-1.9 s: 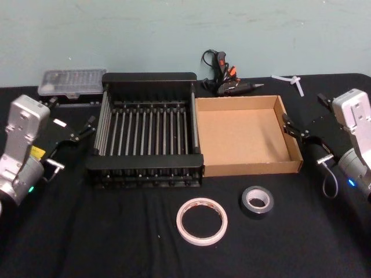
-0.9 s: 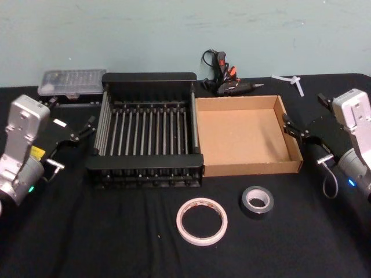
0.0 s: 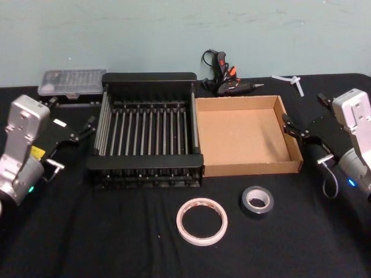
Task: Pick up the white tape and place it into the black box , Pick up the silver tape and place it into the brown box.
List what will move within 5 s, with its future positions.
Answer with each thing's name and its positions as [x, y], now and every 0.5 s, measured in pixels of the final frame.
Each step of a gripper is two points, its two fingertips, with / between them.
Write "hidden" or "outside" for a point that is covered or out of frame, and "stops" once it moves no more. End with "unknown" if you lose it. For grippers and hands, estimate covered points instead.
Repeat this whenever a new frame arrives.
silver tape roll: [257, 203] [257, 203] [257, 203] [257, 203] [257, 203] [257, 203] [257, 203] [257, 203] [257, 203] [260, 199] [261, 189]
robot's right gripper: [285, 112]/[318, 95] [283, 121]/[315, 104] [277, 141]/[310, 124] [271, 167]/[303, 150] [266, 185]/[297, 169] [260, 188]/[290, 172] [254, 191]/[284, 174] [255, 192]/[284, 176] [257, 191]/[281, 177] [264, 187]/[275, 181] [268, 185]/[273, 183]

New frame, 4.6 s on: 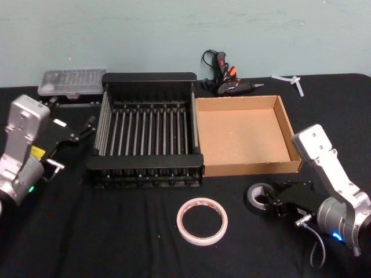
silver tape roll: [261, 199] [261, 187] [260, 175] [257, 147] [252, 117] [247, 118] [245, 120] [248, 125] stops
robot's right gripper: [266, 186]/[274, 182] [268, 185]/[273, 183] [266, 171]/[271, 168] [265, 133]/[270, 131] [258, 97]/[263, 94] [251, 100]/[255, 97] [251, 104]/[255, 102] [244, 106]/[260, 97] [238, 110]/[267, 95] [237, 110]/[267, 94] [242, 120]/[273, 104]

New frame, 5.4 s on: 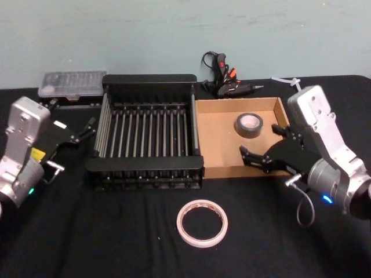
robot's right gripper: [242, 143]/[273, 124] [230, 175]/[260, 155] [214, 201]/[242, 179] [204, 212]/[232, 189] [202, 214]/[229, 191] [200, 214]/[227, 192] [200, 215]/[227, 193] [200, 215]/[228, 193] [205, 210]/[222, 197] [213, 206]/[217, 202] [214, 205]/[217, 203]

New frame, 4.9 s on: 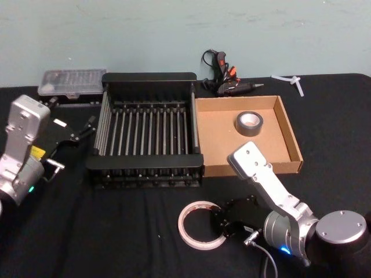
white tape roll: [203, 225] [200, 218] [196, 199] [194, 168] [185, 135] [170, 109] [155, 107] [150, 117] [152, 130] stops
robot's right gripper: [214, 205]/[217, 203] [211, 200]/[214, 197] [206, 178]/[209, 175] [206, 142]/[210, 139] [200, 113]/[204, 110] [182, 85]/[185, 83] [166, 86]/[169, 84] [161, 96]/[164, 93] [158, 96]/[166, 90] [152, 101]/[172, 86] [149, 103]/[175, 84]

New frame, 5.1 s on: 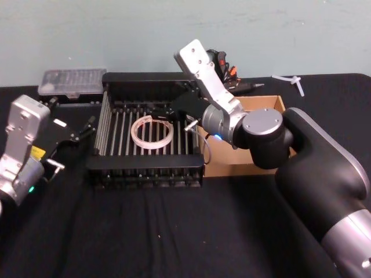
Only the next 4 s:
robot's right gripper: [149, 101]/[176, 82] [170, 80]/[199, 62] [221, 71]/[253, 55] [251, 91]/[284, 79] [253, 103]/[285, 91] stops

